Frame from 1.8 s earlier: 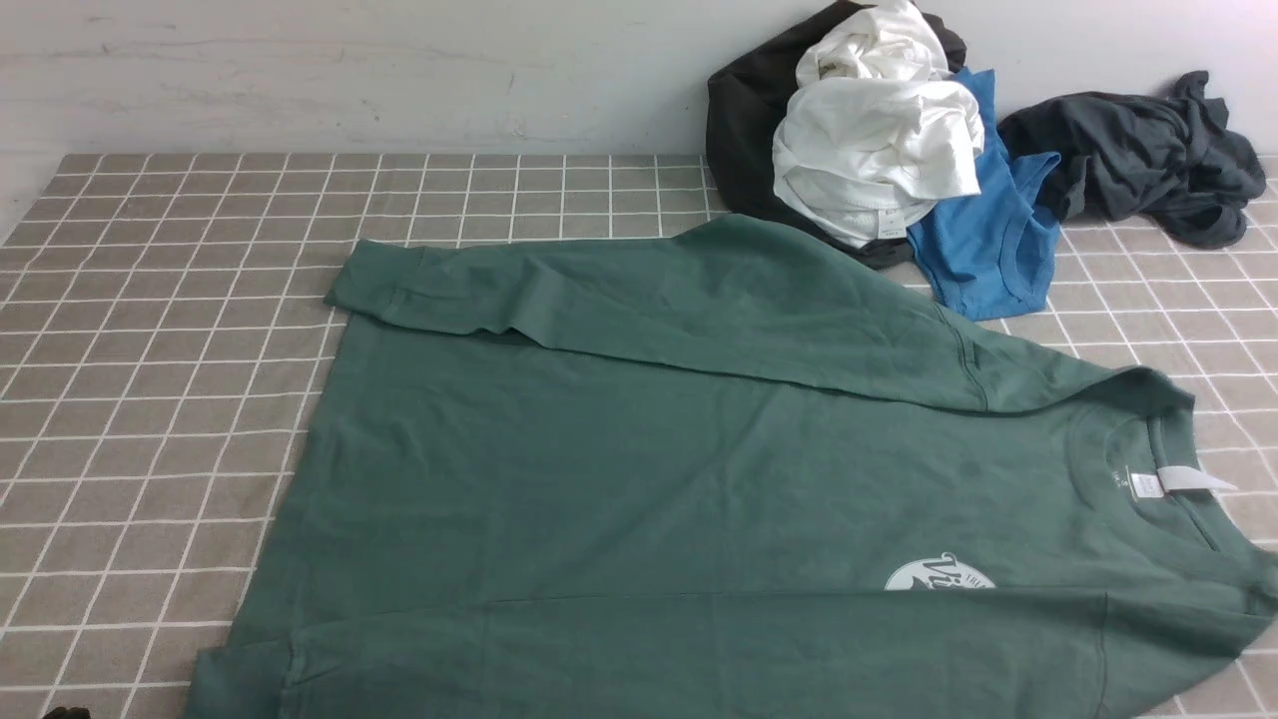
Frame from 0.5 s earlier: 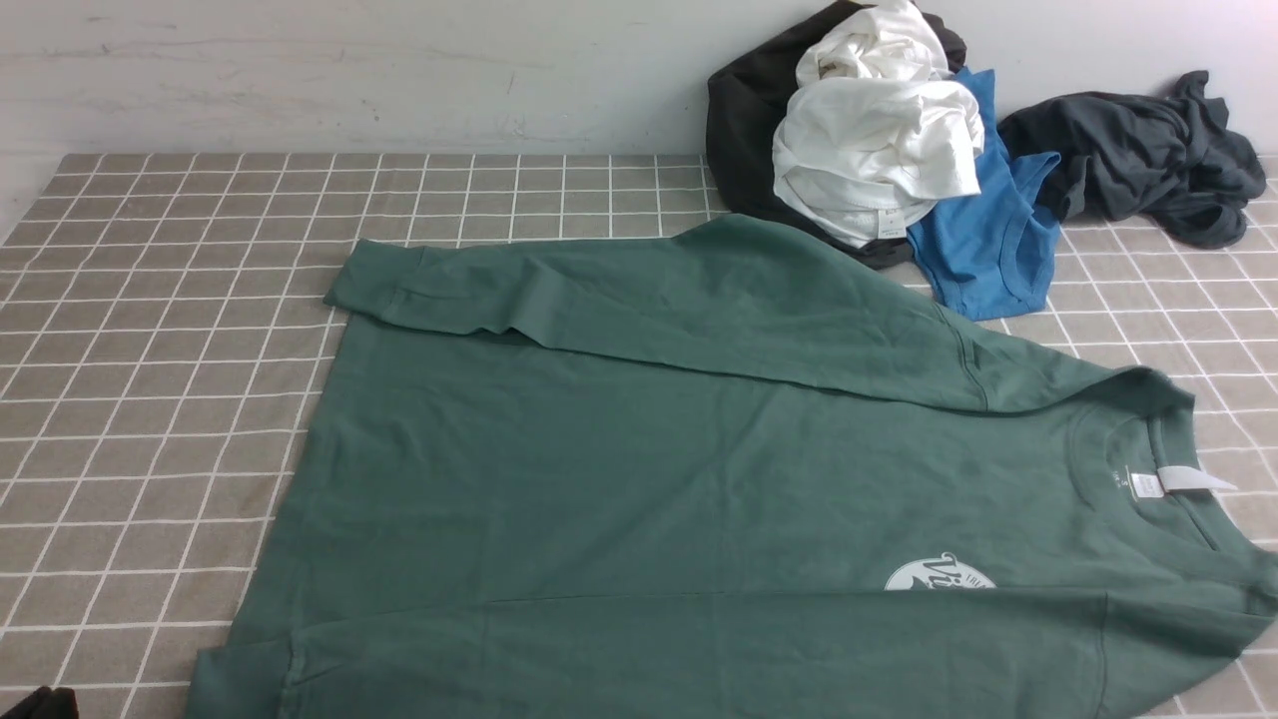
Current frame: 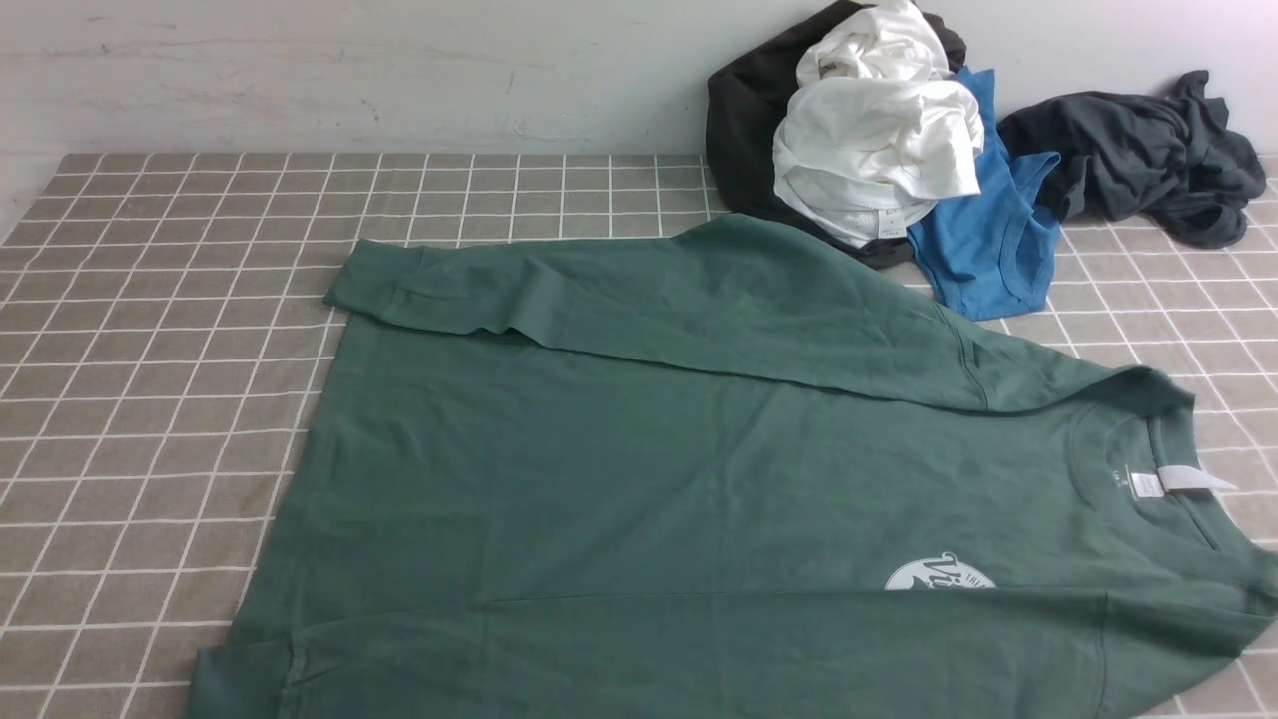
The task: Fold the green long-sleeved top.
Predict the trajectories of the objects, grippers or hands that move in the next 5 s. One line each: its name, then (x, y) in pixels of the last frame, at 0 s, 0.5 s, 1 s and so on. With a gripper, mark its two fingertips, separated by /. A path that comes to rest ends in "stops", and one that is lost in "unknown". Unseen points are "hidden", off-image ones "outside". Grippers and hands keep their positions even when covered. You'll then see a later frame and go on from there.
robot's left gripper: outside outside (206, 647)/(241, 650) (187, 692)/(270, 685) (227, 651)/(234, 650) (206, 682)/(237, 680) (222, 620)/(228, 620) (149, 608)/(173, 608) (208, 669)/(230, 666) (263, 469)/(263, 469) (308, 327)/(308, 327)
robot's right gripper: outside outside (1098, 597)/(1099, 597) (1009, 633)/(1009, 633) (995, 624)/(995, 624) (993, 624)/(993, 623) (987, 626)/(987, 625) (988, 620)/(989, 619) (983, 618)/(983, 618) (985, 611)/(986, 610) (1023, 590)/(1024, 589)

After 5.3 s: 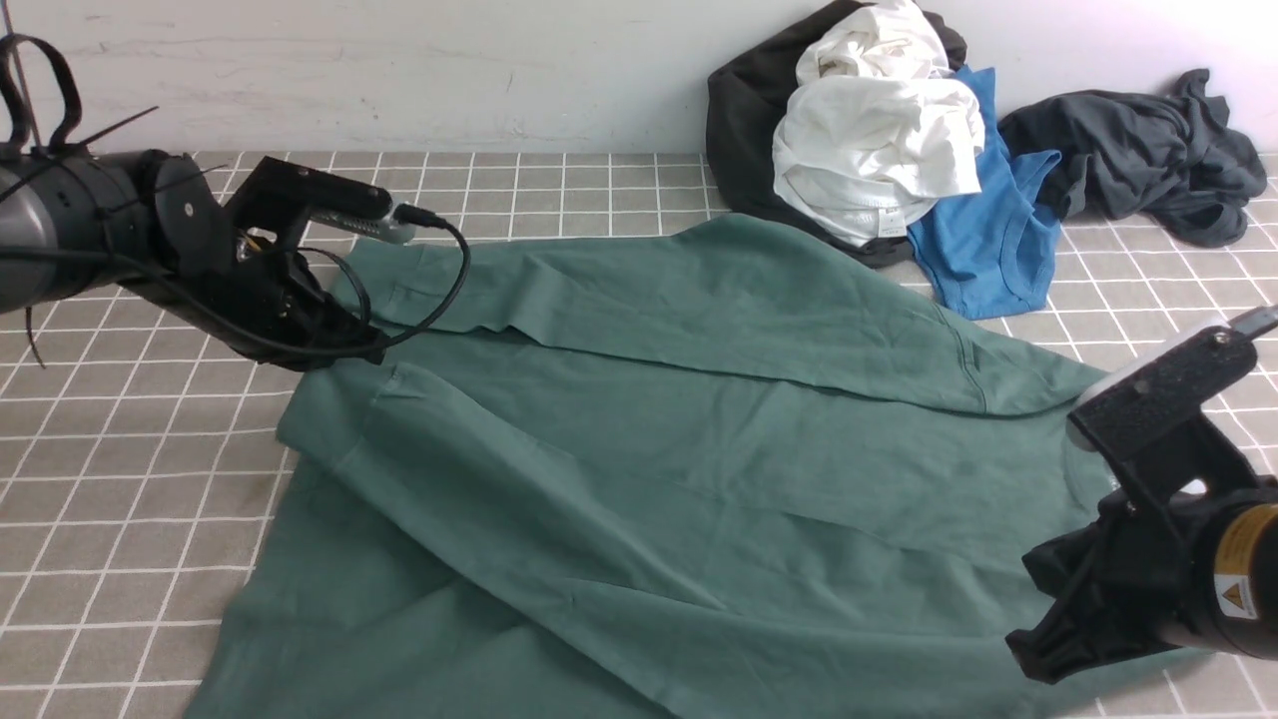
robot's left gripper: (345, 352)/(345, 352) (315, 299)/(368, 301) (373, 290)/(388, 288) (335, 189)/(341, 189) (251, 503)/(258, 503) (213, 601)/(273, 661) outside outside outside outside outside
robot's right gripper: (1042, 568)/(1045, 567) (1041, 562)/(1043, 560) (1041, 555)/(1044, 553) (1051, 562)/(1053, 560) (1069, 548)/(1072, 546) (1051, 606)/(1053, 604) (996, 651)/(998, 649) (995, 651)/(997, 649) (996, 651)/(997, 649) outside/(1040, 711) outside/(1074, 690)

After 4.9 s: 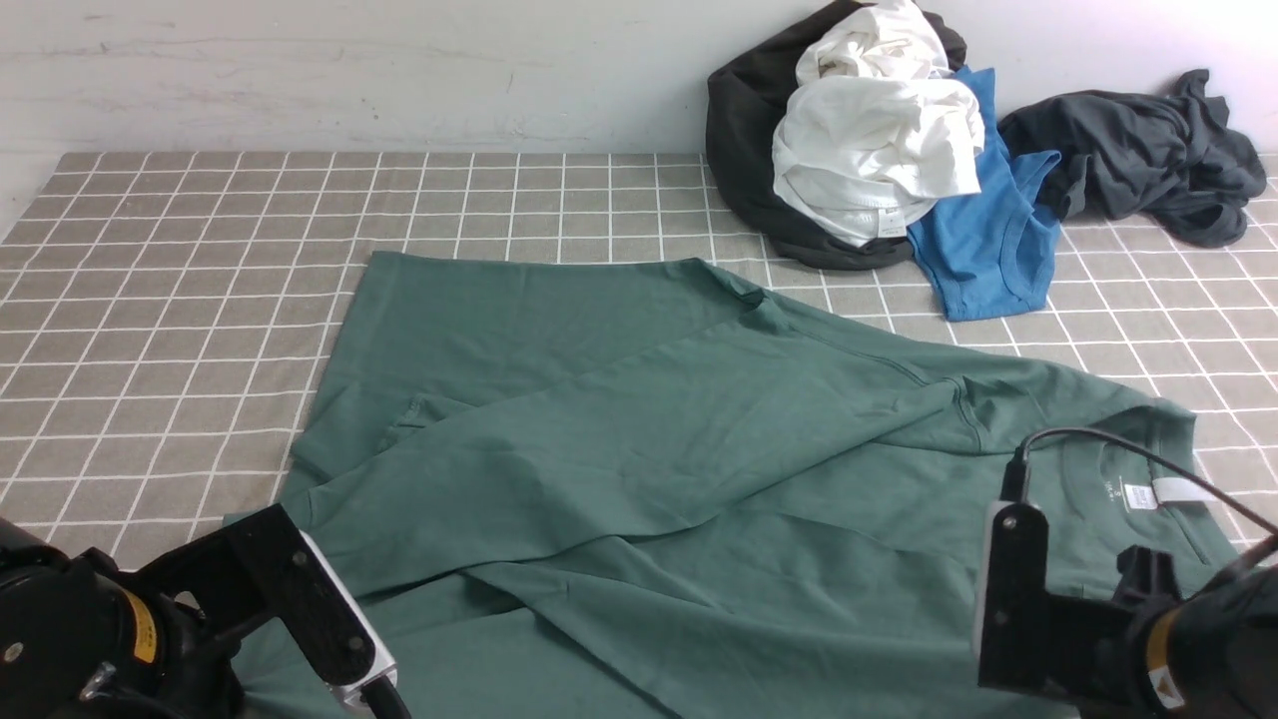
green long-sleeved top: (697, 515) (698, 459) (699, 404) (705, 387) (705, 391) (705, 391) (705, 391) (705, 391) (701, 391) (758, 383) (791, 379)
robot's left gripper: outside (212, 717)/(213, 717) (311, 262)/(312, 262) (385, 246)/(398, 252) (351, 193)/(386, 206) (364, 57)/(364, 57) (226, 500)/(226, 500) (216, 613)/(216, 613) (220, 601)/(220, 601) (217, 604)/(217, 604) (187, 531)/(188, 531)
robot's right gripper: outside/(1074, 686) (1084, 673)/(1085, 671) (1068, 365)/(1069, 364) (1002, 341)/(1011, 332) (827, 336)/(830, 334) (830, 240)/(831, 240) (1018, 328)/(1020, 328) (1194, 413)/(1244, 417) (1134, 475)/(1199, 488) (1193, 392)/(1197, 392) (1010, 170)/(1014, 170)

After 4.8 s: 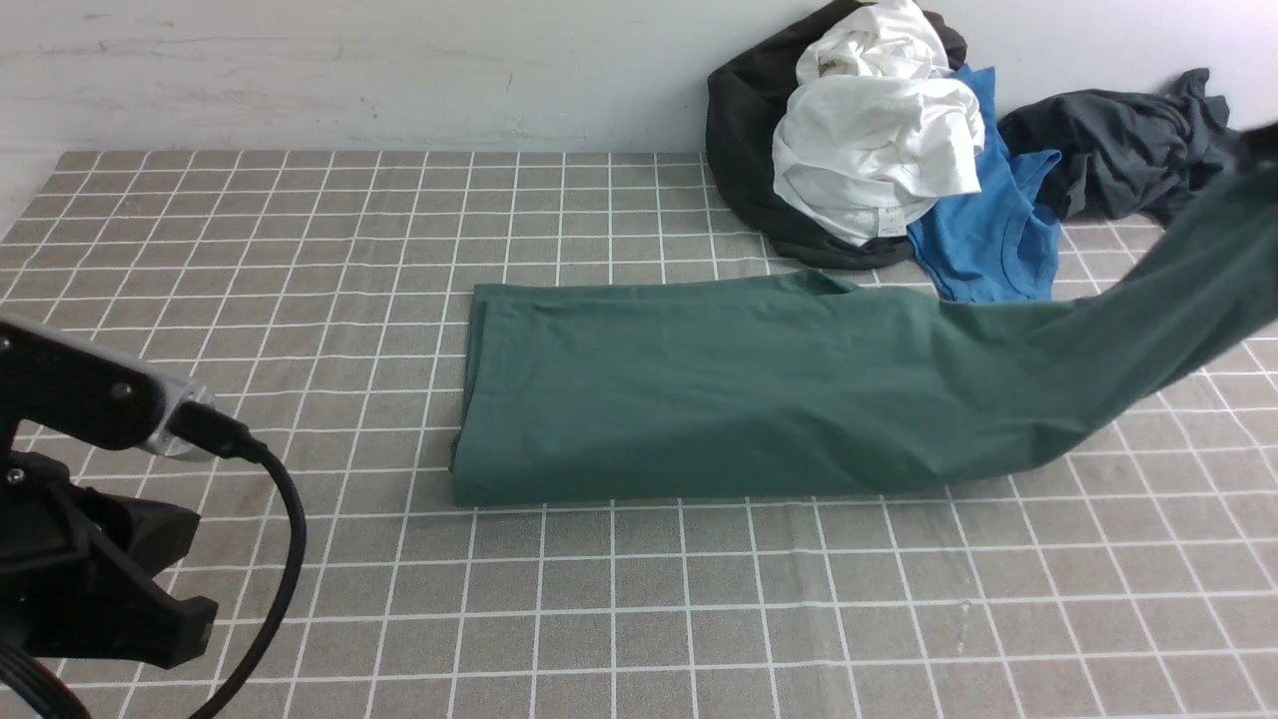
green long-sleeved top: (847, 373) (707, 388) (673, 393) stops
robot's left gripper: (191, 536)/(191, 536) (187, 532)/(187, 532) (189, 547)/(190, 547) (109, 498)/(109, 498) (63, 525)/(63, 525) (58, 512)/(58, 512) (11, 514)/(11, 514) outside outside outside outside
robot's right gripper: outside (604, 270)/(608, 270) (439, 310)/(481, 295) (486, 434)/(493, 431) (474, 242)/(474, 241) (682, 440)/(682, 440) (816, 27)/(816, 27) (1052, 376)/(1052, 375) (1137, 657)/(1137, 657) outside outside

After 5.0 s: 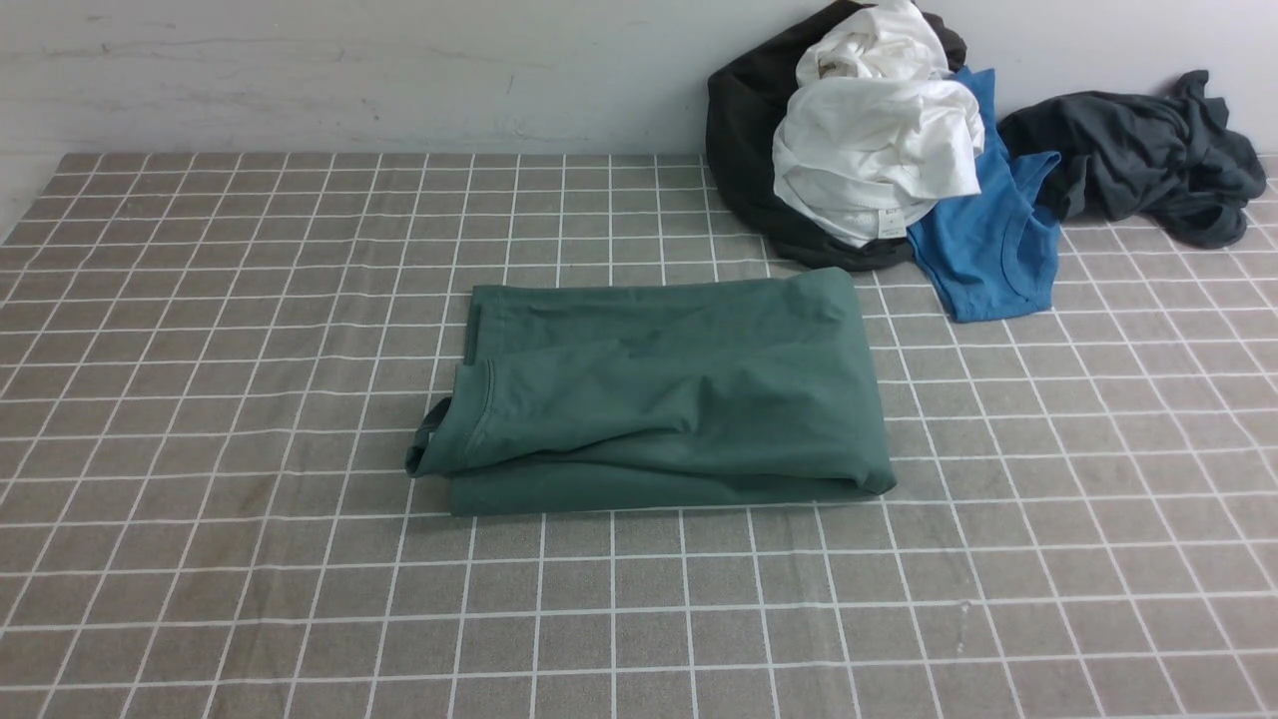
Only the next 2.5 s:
robot's left gripper: outside outside (24, 680)/(24, 680) outside stops

